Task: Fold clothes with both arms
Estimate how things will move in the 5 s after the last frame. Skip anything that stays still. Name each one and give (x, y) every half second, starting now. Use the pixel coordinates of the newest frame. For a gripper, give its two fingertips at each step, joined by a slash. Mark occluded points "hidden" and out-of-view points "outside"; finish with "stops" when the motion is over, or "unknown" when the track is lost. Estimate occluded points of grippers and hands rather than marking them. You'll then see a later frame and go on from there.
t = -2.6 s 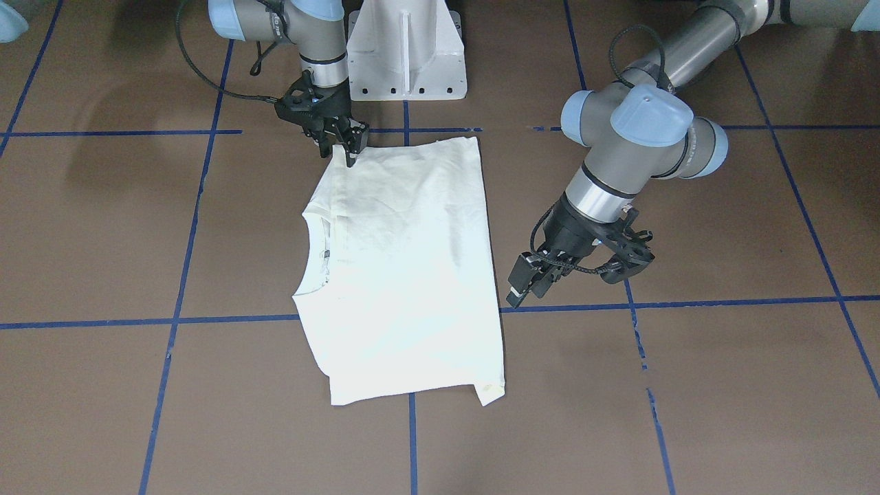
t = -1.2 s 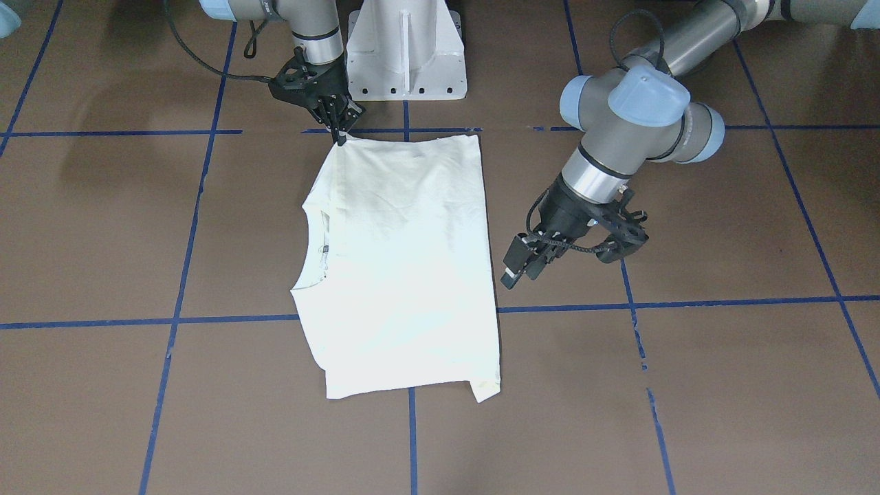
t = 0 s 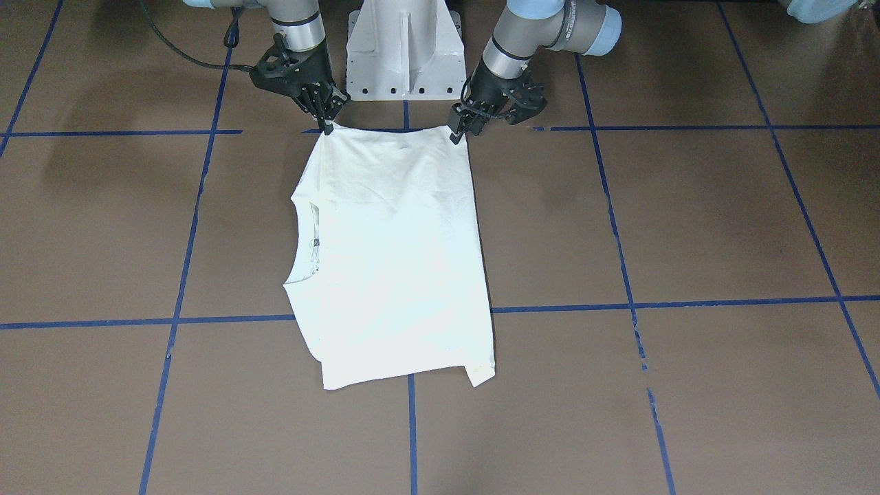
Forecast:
white T-shirt: (396, 257) (396, 257) (396, 254) (397, 246) (397, 238) (397, 238) (395, 242) (395, 257) (395, 263) (396, 269) (396, 272)
robot's left gripper: (473, 135)/(453, 143) (468, 135)/(454, 141) (464, 136)/(457, 139) (459, 132)/(459, 132) (474, 115)/(473, 115) (460, 96)/(460, 96) (458, 120)/(457, 120) (481, 216)/(480, 216) (483, 266)/(482, 266) (486, 300)/(484, 301) (511, 287)/(496, 290)
robot's right gripper: (329, 136)/(327, 135) (330, 135)/(328, 135) (331, 135)/(329, 135) (330, 135)/(328, 134) (327, 124)/(325, 124) (336, 102)/(334, 102) (328, 121)/(327, 120) (317, 207)/(316, 206) (313, 257)/(311, 256) (311, 287)/(309, 286) (310, 292)/(308, 291)

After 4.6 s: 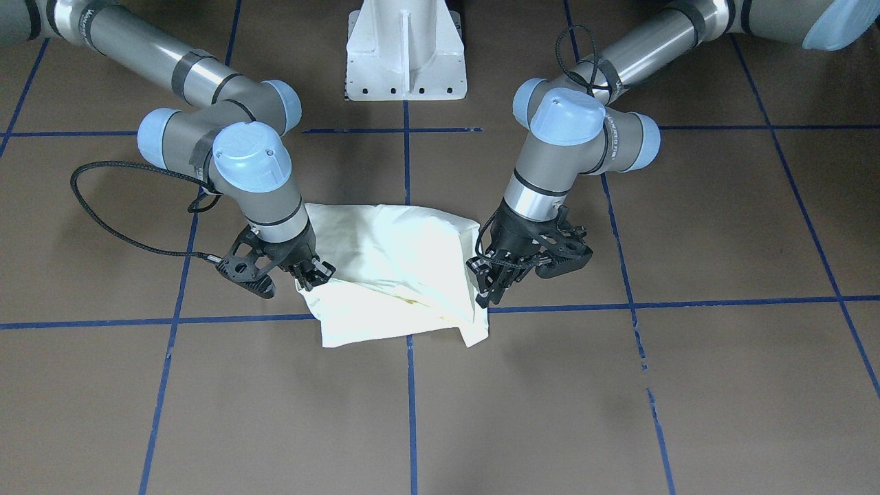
robot's left gripper: (491, 303)/(483, 305) (509, 283)/(497, 285) (479, 261)/(479, 261) (463, 246)/(463, 246) (458, 208)/(457, 208) (456, 170)/(456, 170) (435, 192)/(435, 192) (411, 216)/(410, 216) (437, 219)/(437, 219) (451, 204)/(451, 204) (467, 193)/(467, 193)
robot's right gripper: (310, 289)/(309, 289) (310, 292)/(308, 291) (309, 293)/(308, 292) (311, 292)/(309, 291) (312, 291)/(311, 290) (312, 292)/(310, 291) (311, 294)/(309, 293) (311, 294)/(310, 293) (310, 295)/(309, 294) (310, 295)/(308, 294) (323, 300)/(289, 283)

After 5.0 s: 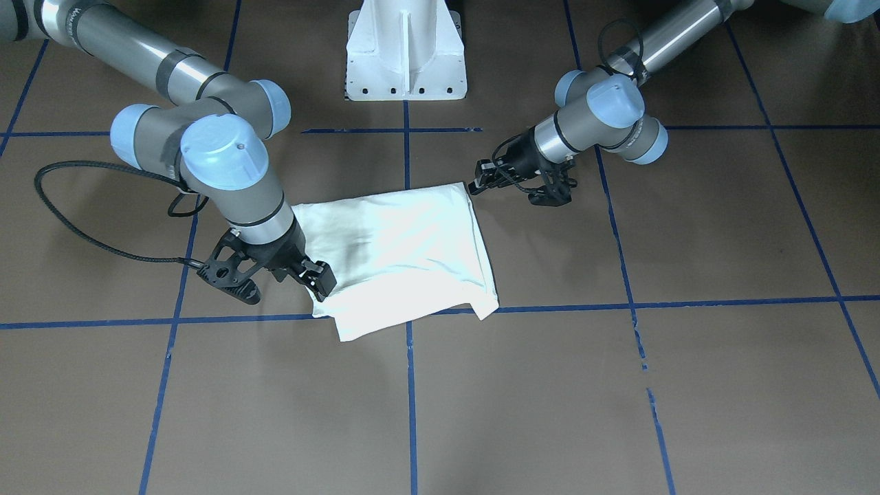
robot's left gripper: (470, 192)/(469, 192) (515, 183)/(514, 183) (642, 182)/(642, 182) (813, 182)/(813, 182) outside outside outside outside outside outside outside
robot's right gripper: (323, 299)/(286, 282) (288, 283)/(244, 264) (159, 272)/(109, 261) outside outside outside outside outside outside stops

